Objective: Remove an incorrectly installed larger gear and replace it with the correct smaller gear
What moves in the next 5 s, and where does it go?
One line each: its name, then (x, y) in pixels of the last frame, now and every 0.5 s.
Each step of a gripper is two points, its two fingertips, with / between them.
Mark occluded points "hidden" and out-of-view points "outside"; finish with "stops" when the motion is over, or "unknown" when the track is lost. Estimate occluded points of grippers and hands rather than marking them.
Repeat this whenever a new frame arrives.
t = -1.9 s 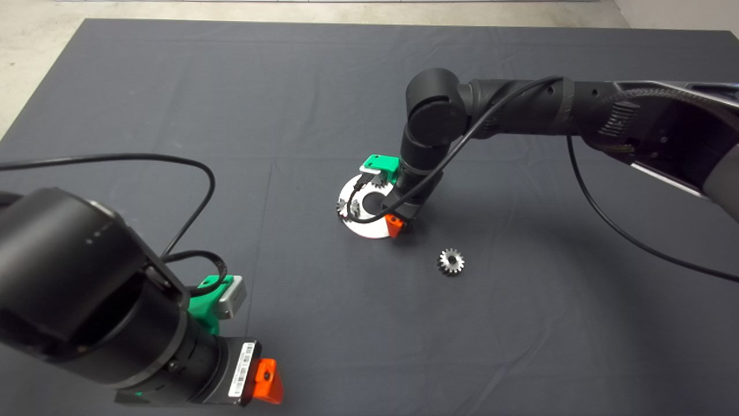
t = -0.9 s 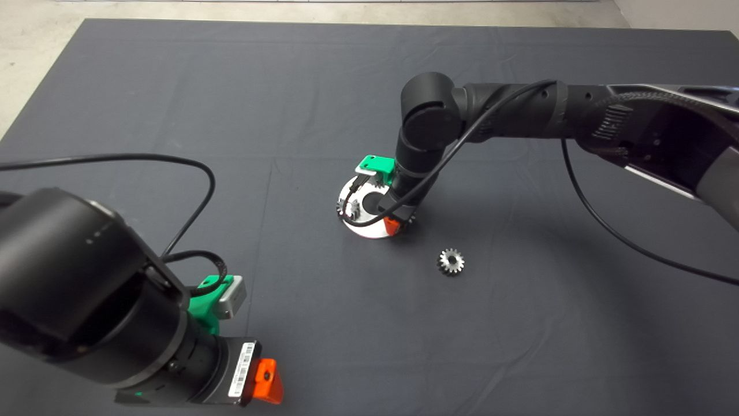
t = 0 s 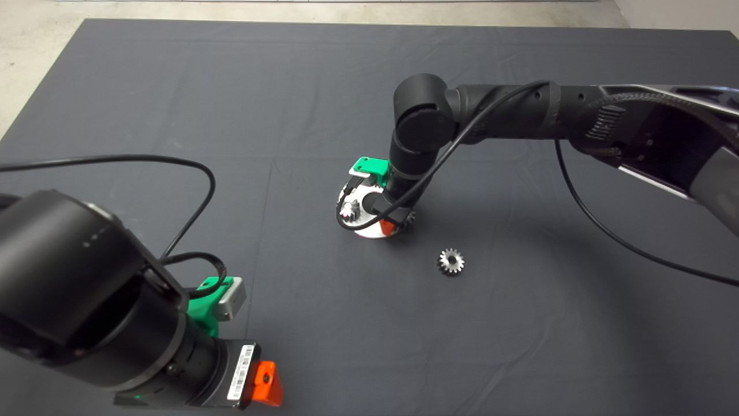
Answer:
larger metal gear: (401, 216) (401, 216) (401, 216) (401, 216) (401, 216) (401, 216) (401, 216) (401, 214) (400, 205) (399, 195) (398, 190)
robot's right gripper: (388, 231)/(405, 206) (387, 233)/(404, 207) (388, 233)/(403, 208) (392, 231)/(404, 210) (393, 230)/(405, 211) (394, 229)/(405, 211) (394, 229)/(404, 211) (393, 229)/(404, 211) (393, 225)/(404, 207) (392, 209)/(403, 190) (394, 196)/(405, 176)

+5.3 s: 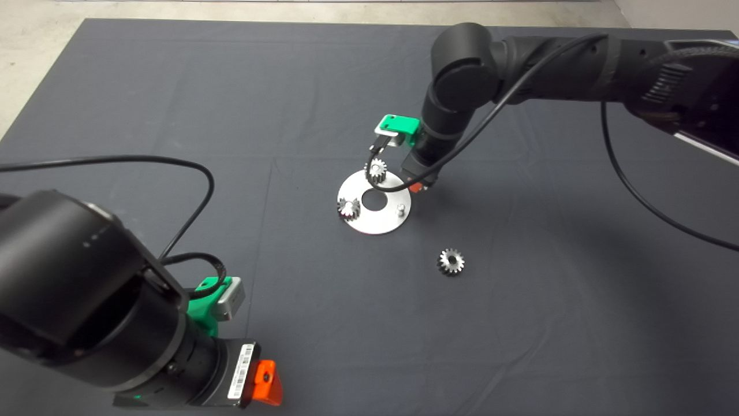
robot's right gripper: (414, 188)/(426, 169) (450, 185)/(462, 168) (468, 189)/(481, 173) (472, 199)/(485, 184) (473, 199)/(487, 185) stops

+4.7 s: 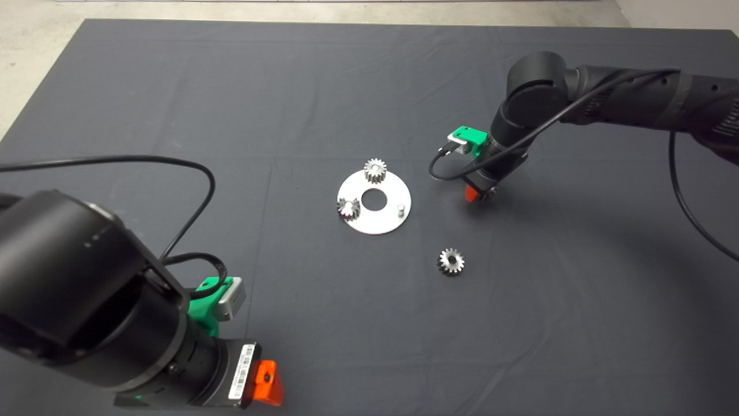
robot's left gripper: (198, 405)/(280, 402) (198, 405)/(280, 402) (198, 405)/(280, 402) (198, 405)/(280, 402) (198, 405)/(280, 402) (200, 406)/(282, 403) (200, 415)/(282, 412) outside stops
robot's right gripper: (472, 198)/(489, 185) (471, 197)/(491, 182) (468, 187)/(491, 168) (466, 172)/(492, 145) (462, 211)/(484, 172) (463, 241)/(478, 192) (460, 253)/(467, 202) (434, 269)/(437, 216) (430, 280)/(434, 228) (449, 297)/(451, 243) (453, 294)/(456, 241)

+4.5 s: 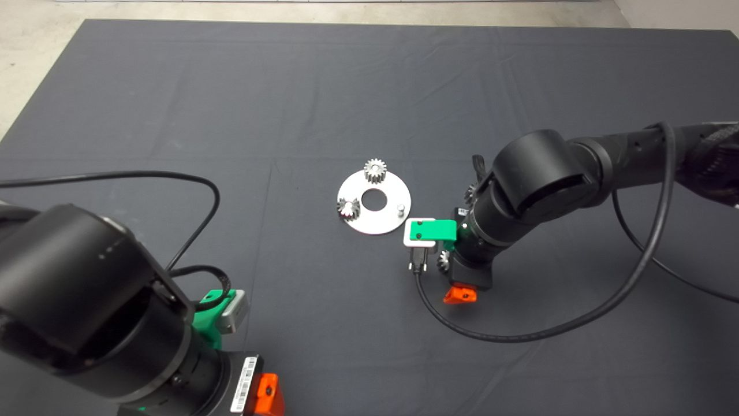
robot's right gripper: (449, 296)/(451, 242) (454, 295)/(457, 242) (451, 289)/(456, 238) (448, 288)/(456, 238) (446, 285)/(463, 239) (441, 283)/(464, 240) (435, 282)/(459, 243) (441, 281)/(464, 244) stops

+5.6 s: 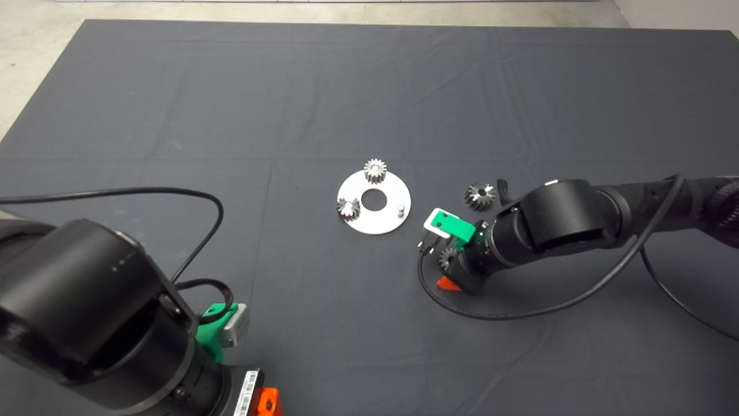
smaller metal gear: (451, 261) (451, 261) (451, 260) (449, 258) (445, 253) (440, 248) (427, 228) (428, 194) (416, 198) hidden hidden
robot's right gripper: (442, 280)/(459, 255) (444, 277)/(458, 255) (445, 274)/(458, 255) (446, 270)/(457, 254) (440, 264)/(451, 249) (440, 262)/(450, 247) (427, 244)/(436, 230) (425, 205)/(436, 192) (414, 206)/(425, 193) (391, 211)/(402, 198) (400, 205)/(410, 192)

